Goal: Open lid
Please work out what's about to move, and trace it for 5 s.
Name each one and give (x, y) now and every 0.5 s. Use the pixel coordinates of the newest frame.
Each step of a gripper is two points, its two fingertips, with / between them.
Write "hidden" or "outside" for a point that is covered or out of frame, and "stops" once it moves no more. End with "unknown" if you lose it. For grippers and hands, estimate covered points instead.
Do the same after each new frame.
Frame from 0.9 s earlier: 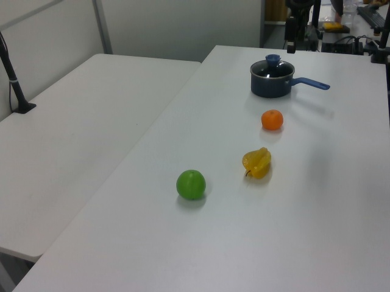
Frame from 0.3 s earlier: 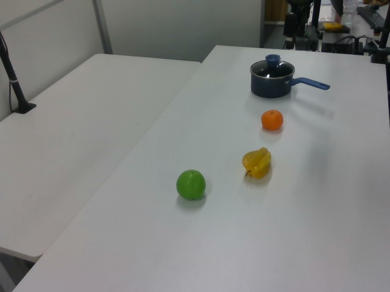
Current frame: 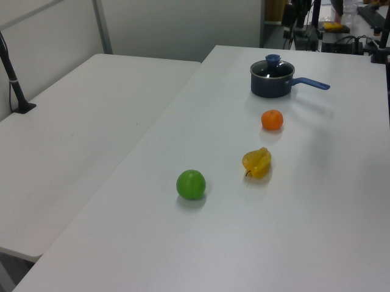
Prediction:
glass lid with blue knob: (272, 68) (272, 68) (272, 68) (272, 68) (272, 68) (272, 68) (270, 64) (261, 70) (246, 95) (242, 122) (237, 138)
gripper: (299, 27)/(287, 37) (292, 29)/(277, 37) (289, 37)/(274, 45) (283, 54)/(268, 62) (281, 55)/(267, 63) (279, 58)/(268, 64) (278, 55)/(268, 60) (266, 59)/(257, 65) (252, 83)/(242, 90) (245, 110)/(236, 119) (241, 126)/(231, 136)

